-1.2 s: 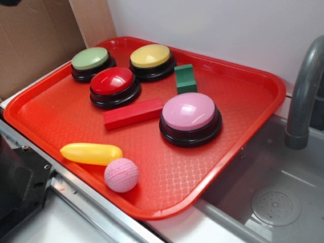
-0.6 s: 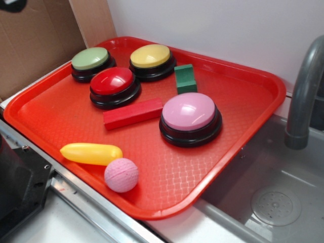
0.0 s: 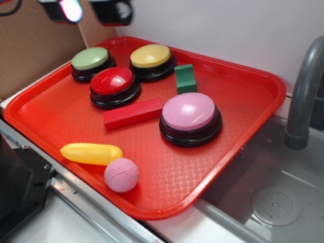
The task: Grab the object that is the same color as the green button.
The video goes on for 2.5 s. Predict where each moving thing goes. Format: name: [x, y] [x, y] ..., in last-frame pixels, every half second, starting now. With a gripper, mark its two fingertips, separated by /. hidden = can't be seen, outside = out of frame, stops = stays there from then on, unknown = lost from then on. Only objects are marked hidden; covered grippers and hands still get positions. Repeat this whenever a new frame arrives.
robot's right gripper: [81, 26]/[121, 25] [142, 54]/[184, 46] [174, 74]/[213, 68] [176, 86]/[213, 82] [175, 90]/[211, 84] [183, 90]/[205, 86]

